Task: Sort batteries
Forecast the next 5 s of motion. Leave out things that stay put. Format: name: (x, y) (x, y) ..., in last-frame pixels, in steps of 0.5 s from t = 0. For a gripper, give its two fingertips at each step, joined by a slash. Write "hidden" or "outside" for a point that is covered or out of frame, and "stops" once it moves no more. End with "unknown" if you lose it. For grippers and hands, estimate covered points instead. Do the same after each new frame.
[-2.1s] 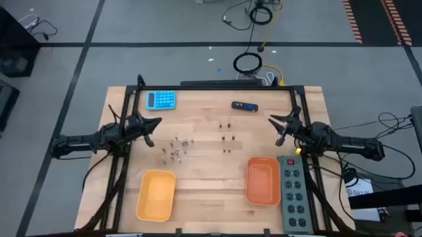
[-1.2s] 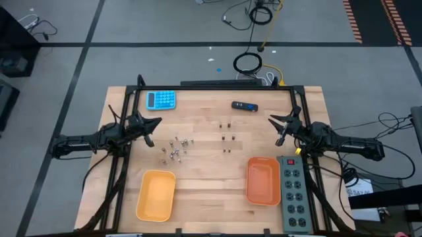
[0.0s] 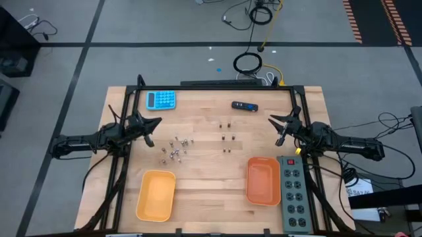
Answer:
robot's left gripper: (162, 119)/(162, 119) (162, 119)/(162, 119) (162, 119)/(162, 119) (162, 119)/(162, 120) (158, 113)/(159, 115) (154, 108)/(156, 110) (162, 108)/(164, 111) (165, 123)/(168, 129) (161, 137)/(165, 144) (162, 149)/(166, 156) (160, 154)/(165, 160)
robot's right gripper: (268, 119)/(270, 116) (268, 119)/(270, 116) (269, 119)/(270, 116) (268, 120)/(269, 118) (267, 126)/(267, 124) (264, 126)/(265, 123) (256, 114)/(259, 109) (246, 115)/(248, 110) (241, 120)/(243, 114) stops

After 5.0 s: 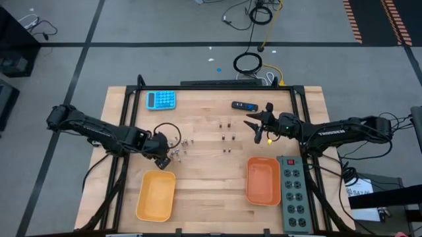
silver battery: hidden hidden hidden hidden hidden hidden hidden (167, 168) (164, 180) (164, 188) (167, 187)
robot's left gripper: (160, 154)/(165, 160) (158, 160)/(164, 166) (160, 160)/(166, 166) (161, 158)/(166, 164) (162, 158)/(166, 162) (164, 159)/(165, 161) (165, 160)/(166, 161) (165, 153)/(167, 154) (166, 179)/(167, 181) (156, 183)/(160, 186) (161, 166)/(165, 171)

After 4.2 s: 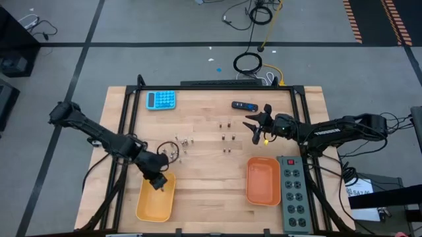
silver battery: (162, 188) (165, 188) (168, 187) stops
robot's left gripper: (161, 185)/(162, 186) (154, 186)/(159, 192) (149, 151)/(154, 156) (156, 146)/(160, 154) (157, 147)/(162, 155) (160, 146)/(165, 153) (163, 146)/(167, 152) (166, 148)/(167, 149) (168, 154)/(169, 156) (164, 185)/(165, 186) (158, 194)/(162, 198)

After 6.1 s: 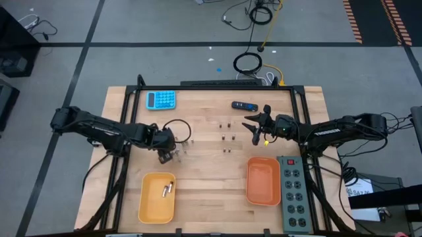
robot's left gripper: (165, 140)/(169, 148) (169, 142)/(172, 149) (171, 140)/(175, 147) (173, 142)/(174, 144) (172, 142)/(172, 144) (167, 169)/(167, 170) (159, 185)/(162, 188) (163, 151)/(166, 156) (169, 152)/(172, 160) (170, 150)/(174, 159) (174, 156)/(176, 161)

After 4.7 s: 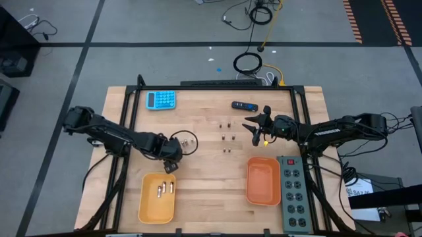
silver battery: hidden hidden hidden hidden hidden hidden (165, 196) (163, 204) (163, 212) stops
robot's left gripper: (170, 151)/(174, 159) (173, 159)/(174, 161) (166, 154)/(166, 156) (168, 181)/(167, 184) (168, 180)/(168, 185) (170, 171)/(171, 176) (172, 141)/(173, 145) (182, 132)/(183, 137) (181, 124)/(182, 129) (182, 119)/(184, 123) (183, 118)/(185, 122)
robot's right gripper: (242, 124)/(244, 119) (242, 124)/(244, 119) (243, 122)/(245, 117) (243, 126)/(245, 121) (243, 127)/(245, 122) (243, 127)/(245, 122) (242, 129)/(244, 124) (240, 132)/(241, 126) (238, 118)/(240, 112) (229, 122)/(231, 114) (228, 125)/(230, 117)

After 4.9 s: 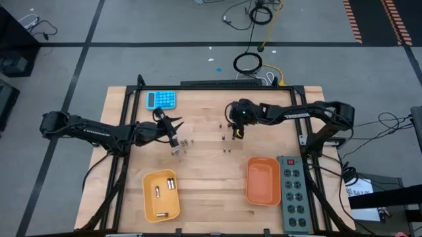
orange-red tray: (263, 181) (263, 181) (263, 181) (263, 181) (263, 181) (263, 181) (262, 179) (260, 172) stops
black and copper battery: (229, 125) (229, 125) (229, 125) (229, 125) hidden (253, 149) hidden hidden (261, 159) stops
robot's left gripper: (182, 118)/(184, 122) (183, 119)/(185, 123) (183, 119)/(185, 123) (182, 120)/(184, 124) (183, 121)/(184, 125) (183, 121)/(184, 125) (183, 121)/(185, 125) (183, 121)/(185, 125) (186, 125)/(187, 130) stops
robot's right gripper: (228, 125)/(230, 116) (227, 127)/(228, 119) (228, 125)/(228, 122) (228, 124)/(228, 123) (236, 120)/(236, 119) (259, 155)/(259, 154) (261, 165)/(261, 164) (259, 166)/(260, 161) (241, 146)/(242, 141) (238, 140)/(239, 134) (233, 139)/(233, 130)

